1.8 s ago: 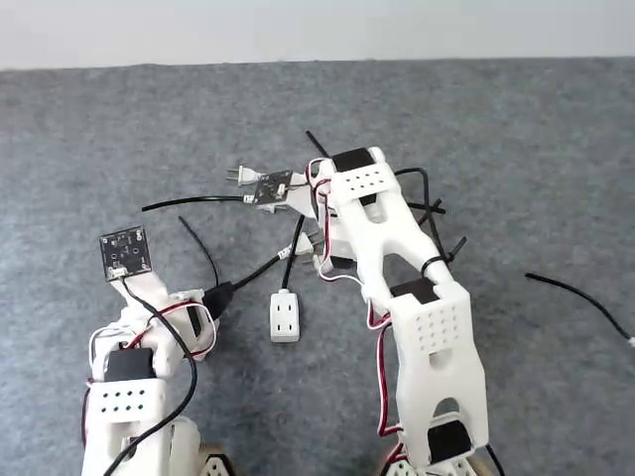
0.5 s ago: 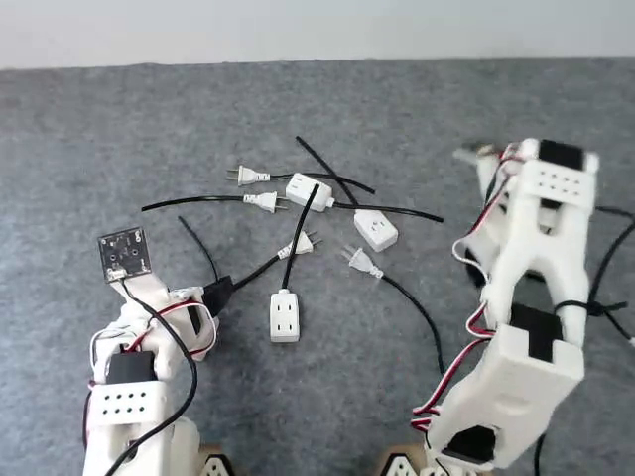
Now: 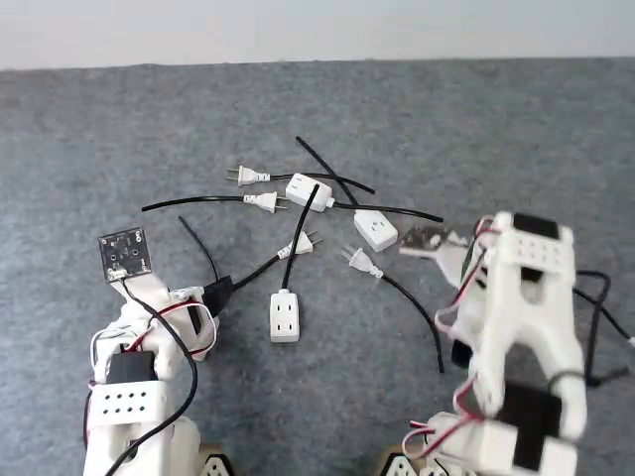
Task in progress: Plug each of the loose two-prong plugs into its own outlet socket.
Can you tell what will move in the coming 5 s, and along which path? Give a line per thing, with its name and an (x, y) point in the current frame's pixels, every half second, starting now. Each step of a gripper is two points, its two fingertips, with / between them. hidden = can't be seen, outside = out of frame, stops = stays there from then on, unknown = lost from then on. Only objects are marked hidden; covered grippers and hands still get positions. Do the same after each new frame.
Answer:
white two-prong plug with black cord: (400, 295) (400, 295) (400, 295) (401, 295) (402, 295) (409, 296) (422, 304) (424, 311) stops
right gripper: (461, 334)/(477, 312) (443, 335)/(470, 323) (430, 336)/(457, 326) (435, 337)/(455, 329) (440, 337)/(452, 331) (452, 334)/(459, 330) (480, 329)/(496, 324) (479, 316)/(504, 309) (441, 287)/(466, 278) (402, 284)/(427, 271) (384, 288)/(409, 273)

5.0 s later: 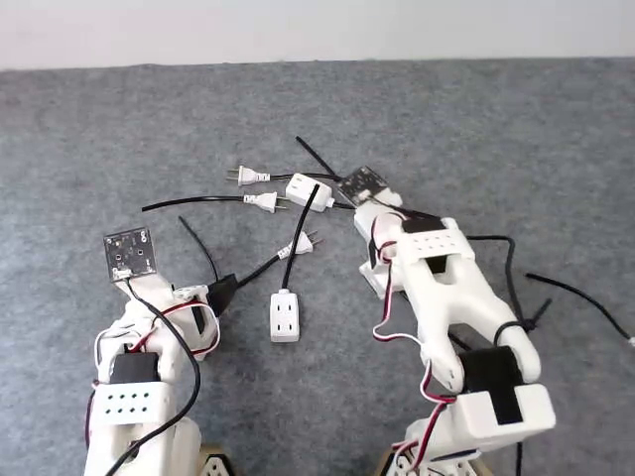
white two-prong plug with black cord: (424, 311) (424, 311) (424, 311) (433, 307) (459, 304) (442, 306) (438, 307) stops
right gripper: (384, 288)/(409, 273) (387, 287)/(405, 275) (389, 286)/(401, 278) (397, 291)/(403, 283) (407, 328)/(404, 318) (404, 325)/(408, 316) (395, 312)/(412, 308) (408, 321)/(425, 315) (411, 322)/(427, 317) (415, 322)/(428, 319) (417, 322)/(430, 320)

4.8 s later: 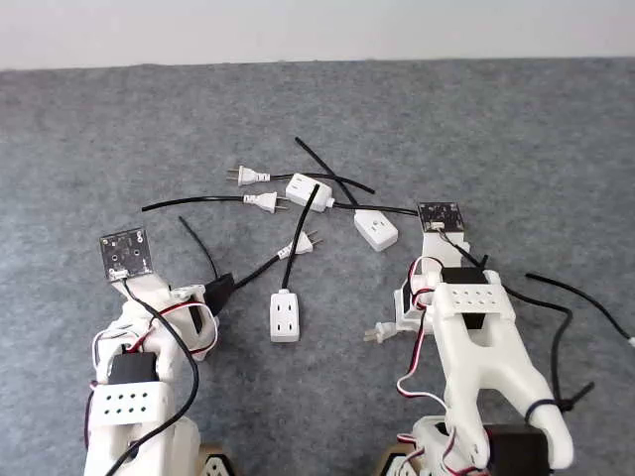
white two-prong plug with black cord: (434, 310) (436, 312) (437, 314) (435, 315) (435, 315) (435, 315) (435, 315) (442, 306) (449, 258) (417, 249) (426, 251)
right gripper: (417, 322)/(430, 320) (418, 322)/(430, 320) (418, 321)/(433, 319) (419, 316)/(443, 314) (435, 305)/(461, 306) (458, 305)/(481, 309) (463, 301)/(475, 304) (467, 286)/(475, 289) (467, 249)/(474, 250) (419, 224)/(427, 223) (425, 214)/(433, 214)

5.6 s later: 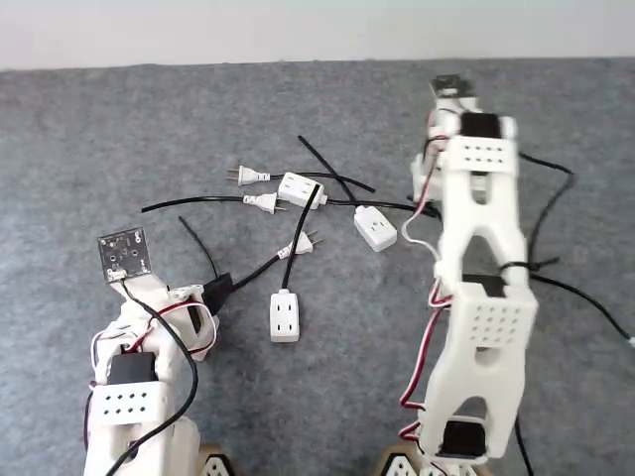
right gripper: (429, 211)/(452, 211) (429, 239)/(454, 239) (430, 267)/(456, 266) (429, 282)/(455, 280) (426, 277)/(452, 274) (442, 287)/(468, 287) (441, 286)/(466, 288) (433, 281)/(458, 285) (428, 278)/(452, 282) (427, 277)/(449, 282) (426, 276)/(447, 281)

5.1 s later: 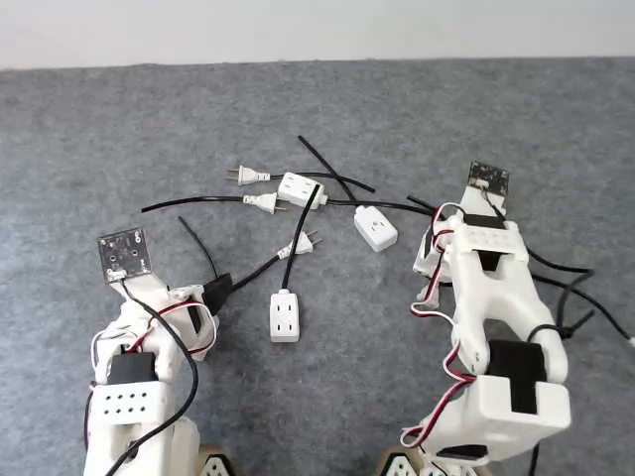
white two-prong plug with black cord: (437, 253) (437, 253) (435, 253) (399, 252) (352, 244) (326, 242) (310, 248) (294, 254) (314, 240) (299, 241) (284, 259)
left gripper: (227, 274)/(232, 285) (227, 274)/(232, 285) (228, 274)/(233, 285) (212, 296)/(228, 303) (200, 311)/(224, 317) (203, 320)/(232, 333) (210, 334)/(244, 358) (216, 348)/(256, 384) (219, 343)/(259, 375) (225, 339)/(265, 366) (223, 342)/(263, 370)
right gripper: (426, 276)/(446, 281) (427, 275)/(441, 278) (426, 274)/(437, 277) (397, 277)/(409, 277) (359, 282)/(371, 278) (337, 288)/(349, 282) (322, 295)/(335, 288) (308, 302)/(320, 294) (326, 289)/(341, 282) (313, 292)/(329, 284) (295, 305)/(311, 295)

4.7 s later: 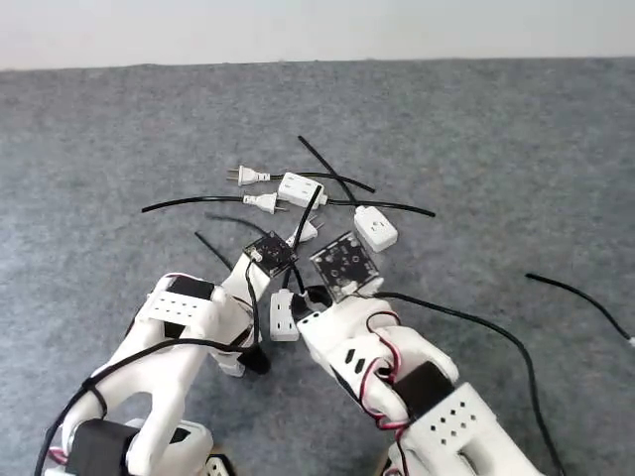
white two-prong plug with black cord: (281, 252) (287, 264) (334, 250) (381, 236) (401, 233) (402, 238) (399, 239) (399, 239) (401, 241) (406, 247) (409, 251)
left gripper: (226, 339)/(267, 366) (220, 343)/(260, 373) (222, 336)/(261, 365) (223, 330)/(262, 358) stops
right gripper: (298, 300)/(314, 292) (294, 307)/(309, 297) (340, 292)/(354, 286) (387, 277)/(400, 275) (417, 270)/(434, 270) (435, 268)/(458, 270) (413, 273)/(432, 272) (402, 274)/(416, 272) (407, 272)/(422, 272) (416, 276)/(434, 276) (424, 280)/(443, 280)

